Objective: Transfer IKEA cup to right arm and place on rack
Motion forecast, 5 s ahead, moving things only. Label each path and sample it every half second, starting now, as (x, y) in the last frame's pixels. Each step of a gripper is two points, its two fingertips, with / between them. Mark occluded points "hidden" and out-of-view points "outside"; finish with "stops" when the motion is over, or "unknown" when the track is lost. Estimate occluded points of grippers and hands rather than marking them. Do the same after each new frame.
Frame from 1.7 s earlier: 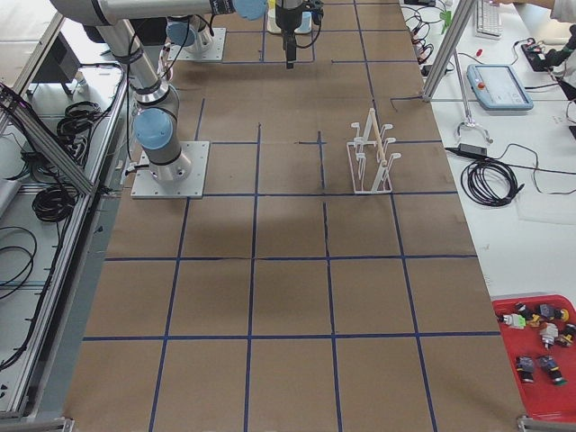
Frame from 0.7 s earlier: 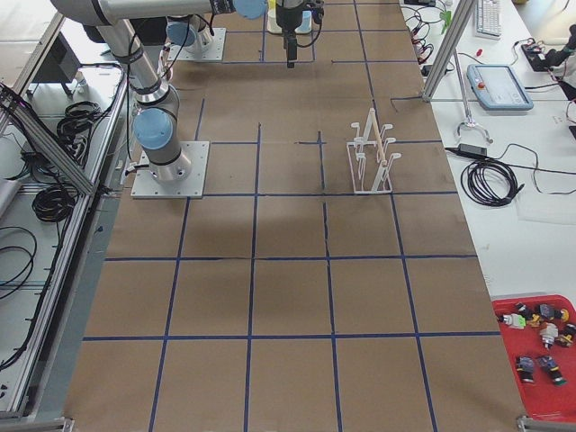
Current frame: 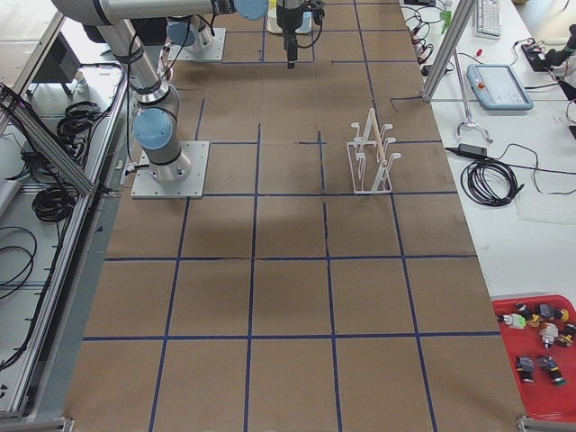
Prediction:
robot's left gripper: outside/(308, 0) outside outside outside/(305, 0) (303, 2)/(303, 12) (303, 13)/(303, 23) (301, 17)/(302, 27) (301, 20)/(301, 27) (301, 21)/(301, 21) (306, 1)/(306, 1) outside
robot's right gripper: (288, 51)/(291, 68) (288, 52)/(291, 69) (288, 52)/(291, 69) (288, 52)/(291, 69) (288, 52)/(291, 70) (288, 52)/(291, 70) (288, 54)/(291, 71) (288, 55)/(291, 72) (287, 54)/(290, 72) (289, 56)/(292, 74) (310, 45)/(311, 64)

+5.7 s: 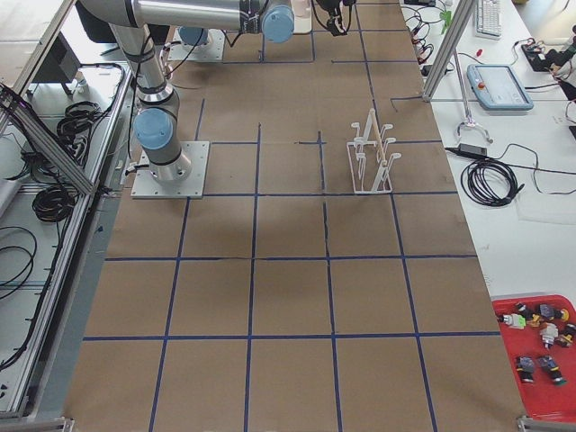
light blue cup: hidden (367, 4) (359, 18) (354, 26) (352, 32) (349, 36) stops
robot's left gripper: outside (361, 2)/(361, 2) (351, 22)/(351, 22) (344, 31)/(344, 31) (342, 36)/(342, 36) (341, 38)/(341, 38) stops
robot's right gripper: (348, 9)/(345, 34) (361, 0)/(354, 28) (356, 10)/(346, 37) (350, 23)/(338, 47) (348, 40)/(335, 60) (351, 36)/(338, 57) (350, 32)/(339, 54) (354, 30)/(343, 52) (358, 31)/(347, 53) stops

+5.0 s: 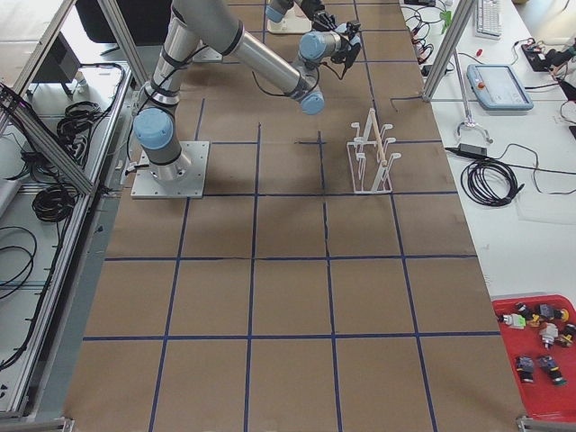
light blue cup: (350, 37) (350, 37) (349, 38) (349, 38) (349, 38) (354, 40) (366, 45) (380, 53) (393, 62) (397, 81) (402, 101)
robot's left gripper: (340, 40)/(340, 40) (340, 40)/(340, 40) (340, 40)/(340, 40) (342, 40)/(340, 41) (345, 32)/(333, 36) (339, 18)/(330, 22) (343, 9)/(338, 13) (344, 5)/(344, 12) outside/(323, 6) outside outside
robot's right gripper: (360, 33)/(349, 54) (357, 32)/(346, 53) (355, 33)/(346, 50) (355, 34)/(346, 49) (355, 33)/(347, 47) (357, 34)/(349, 48) (370, 37)/(364, 53) (383, 48)/(383, 66) (398, 60)/(403, 75) (408, 78)/(413, 92) (412, 100)/(416, 114)

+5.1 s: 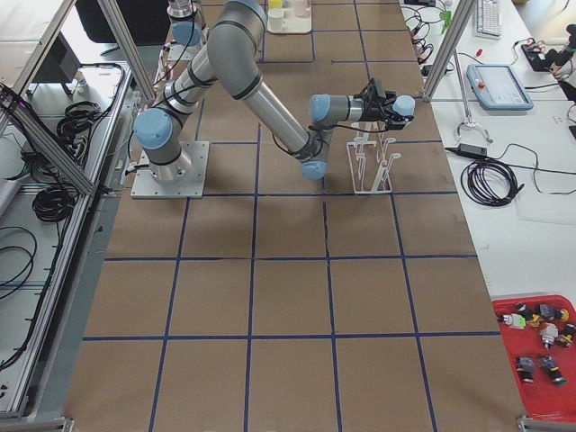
light blue cup: (403, 106) (396, 112) (394, 113) (391, 121) (388, 132) (386, 137) stops
robot's left gripper: outside outside outside (275, 3)/(275, 11) (274, 19)/(274, 29) (275, 22)/(275, 32) (274, 21)/(274, 29) (276, 17)/(276, 18) outside outside outside
robot's right gripper: (411, 104)/(416, 117) (403, 111)/(407, 124) (400, 112)/(405, 125) (397, 111)/(403, 131) (399, 108)/(405, 128) (399, 98)/(406, 119) (395, 73)/(403, 93) (380, 51)/(387, 75) (371, 43)/(369, 71) (367, 38)/(359, 63) (364, 38)/(355, 61)

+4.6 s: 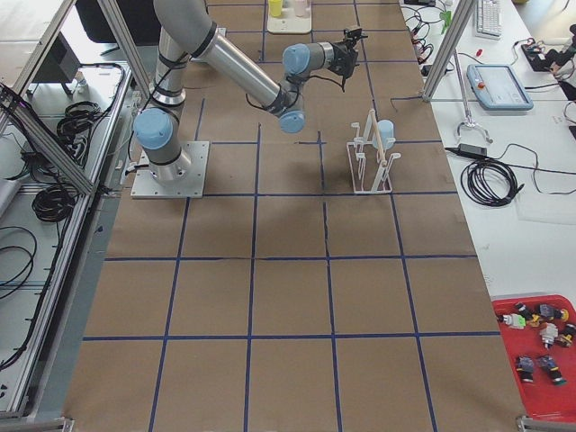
cream white cup: hidden hidden hidden hidden (344, 19) (342, 23) (338, 28) stops
robot's left gripper: outside outside outside (343, 13)/(343, 13) (339, 26)/(339, 27) (335, 34)/(334, 34) stops
robot's right gripper: (366, 38)/(359, 63) (364, 38)/(354, 61) (363, 36)/(353, 59) (363, 34)/(353, 58) (361, 32)/(351, 55) (359, 31)/(349, 54) (359, 35)/(348, 56) (357, 38)/(345, 58) (356, 36)/(343, 55) (354, 31)/(342, 51) (355, 29)/(343, 48)

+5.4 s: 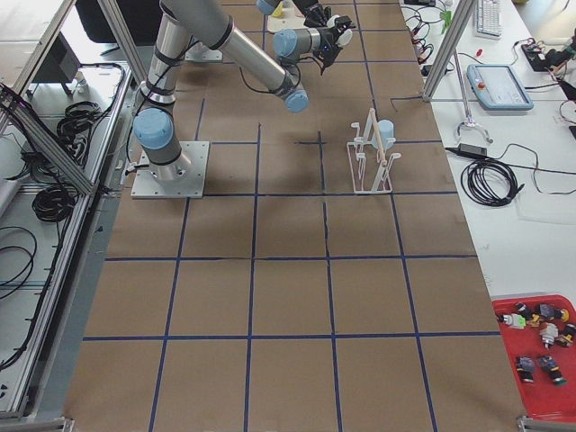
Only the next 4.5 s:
cream white cup: (340, 31) (340, 32) (340, 32) (341, 32) (341, 32) (342, 33) (348, 39) (354, 44) (365, 54) (378, 68)
robot's left gripper: (333, 36)/(333, 37) (333, 36)/(333, 37) (333, 37)/(333, 37) (333, 37)/(333, 37) (334, 37)/(333, 37) (337, 35)/(330, 39) (341, 20)/(326, 29) (339, 5)/(328, 13) outside/(335, 5) outside/(336, 4)
robot's right gripper: (355, 28)/(343, 48) (353, 27)/(342, 46) (352, 26)/(340, 46) (352, 26)/(341, 44) (351, 28)/(343, 42) (351, 27)/(343, 41) (352, 28)/(344, 42) (361, 34)/(353, 49) (374, 44)/(370, 63) (385, 62)/(388, 80)

